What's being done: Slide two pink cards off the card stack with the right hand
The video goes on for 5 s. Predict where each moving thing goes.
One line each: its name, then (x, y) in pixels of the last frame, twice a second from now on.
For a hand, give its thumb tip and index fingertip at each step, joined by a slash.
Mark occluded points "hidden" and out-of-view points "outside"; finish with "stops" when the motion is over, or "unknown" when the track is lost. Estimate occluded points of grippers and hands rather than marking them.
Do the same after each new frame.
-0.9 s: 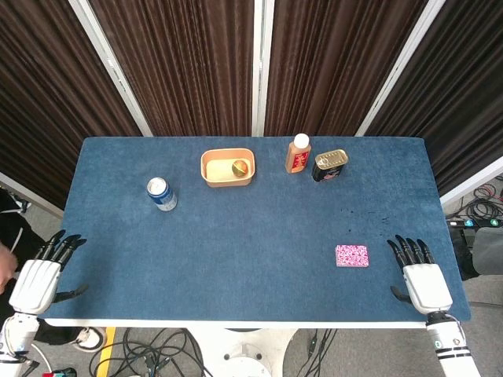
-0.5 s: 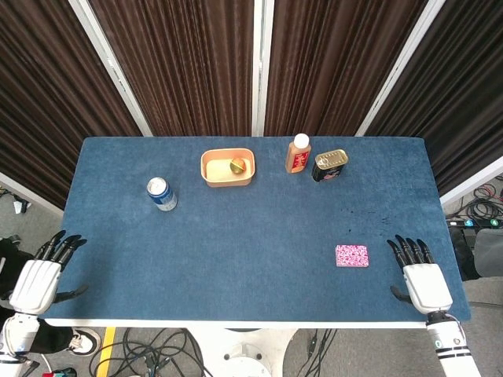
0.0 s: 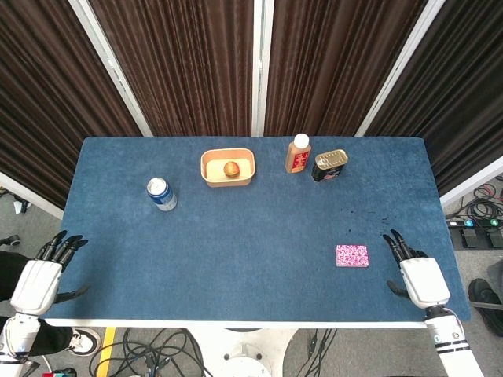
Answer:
pink patterned card: (352, 255) (352, 255) (352, 255) (352, 255) (352, 255) (352, 255) (352, 255) (352, 253) (348, 244) (327, 229) (315, 228)
right robot hand: (387, 281)/(383, 235) (384, 277)/(377, 241) (369, 273)/(360, 240) (359, 270)/(352, 238) (355, 268)/(348, 239) (353, 268)/(346, 240) (352, 267)/(344, 241) (351, 266)/(345, 239) (348, 257)/(341, 230) (328, 241)/(319, 215) (317, 240)/(306, 213)

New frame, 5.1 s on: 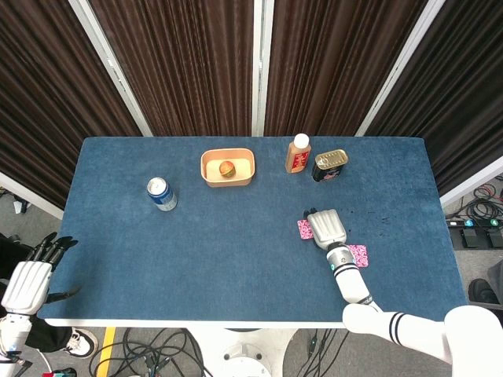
pink patterned card: (352, 255) (352, 255) (352, 255) (352, 255) (352, 255) (352, 256) (351, 257) (351, 256) (352, 251) (354, 231) (353, 223)
right robot hand: (315, 240)/(304, 214) (320, 241)/(308, 207) (355, 265)/(342, 231) (363, 271)/(351, 237) (359, 270)/(348, 239) (354, 269)/(345, 241) (353, 268)/(343, 242) (353, 268)/(344, 242) (352, 262)/(345, 236) (353, 244)/(346, 217) (352, 236)/(344, 209)

